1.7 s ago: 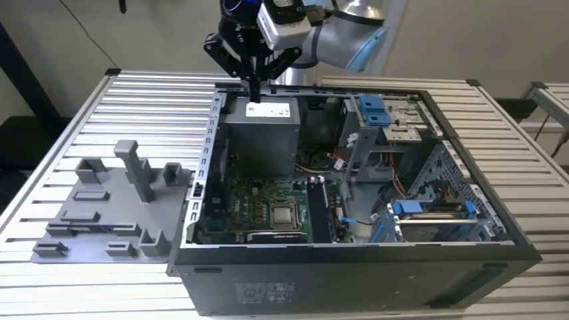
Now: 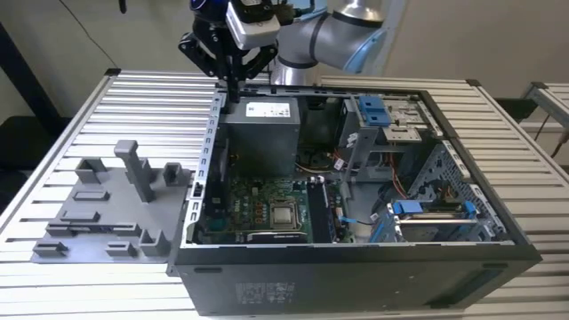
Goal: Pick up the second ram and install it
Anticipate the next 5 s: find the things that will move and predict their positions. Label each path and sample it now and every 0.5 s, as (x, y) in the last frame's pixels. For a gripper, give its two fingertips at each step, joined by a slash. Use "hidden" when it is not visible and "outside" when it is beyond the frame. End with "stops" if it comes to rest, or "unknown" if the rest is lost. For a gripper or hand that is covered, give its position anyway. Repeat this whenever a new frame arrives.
gripper: (233, 98)/(232, 98) (228, 98)/(227, 98) (225, 98)/(224, 98) (222, 98)/(222, 98) (220, 98)/(220, 98) (218, 98)/(218, 98) (213, 98)/(212, 98) (206, 98)/(206, 98) (198, 97)/(197, 97) (189, 97)/(189, 97) (180, 97)/(179, 97)

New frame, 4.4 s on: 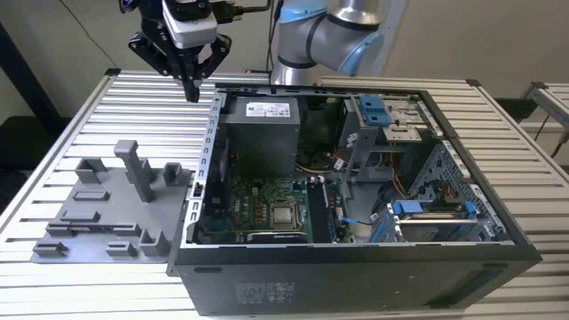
gripper: (191, 97)/(191, 97) (182, 97)/(181, 97) (171, 97)/(170, 97) (162, 97)/(161, 97) (154, 97)/(154, 97) (146, 97)/(146, 97) (139, 97)/(139, 97) (132, 97)/(132, 96) (125, 96)/(124, 96) (117, 96)/(117, 96) (111, 96)/(111, 96)

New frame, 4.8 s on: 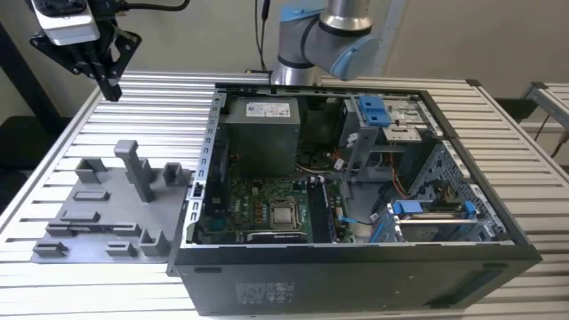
gripper: (114, 96)/(113, 96) (107, 96)/(107, 96) (101, 96)/(100, 96) (93, 96)/(93, 96) (91, 96)/(91, 96) (91, 96)/(91, 96) (89, 97)/(89, 97) (80, 99)/(80, 99) (77, 108)/(76, 108) (73, 122)/(72, 122) (67, 136)/(67, 136)

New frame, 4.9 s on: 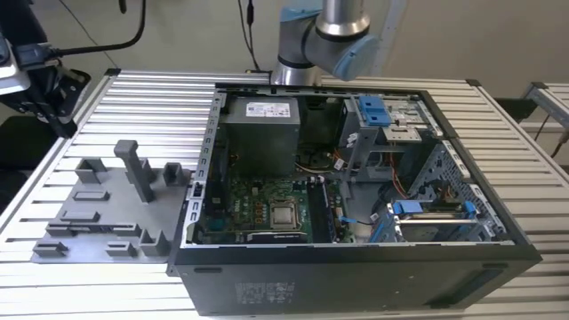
gripper: (68, 134)/(68, 134) (63, 143)/(62, 143) (62, 145)/(62, 145) (66, 147)/(66, 147) (68, 149)/(67, 149) (66, 153)/(65, 153) stops

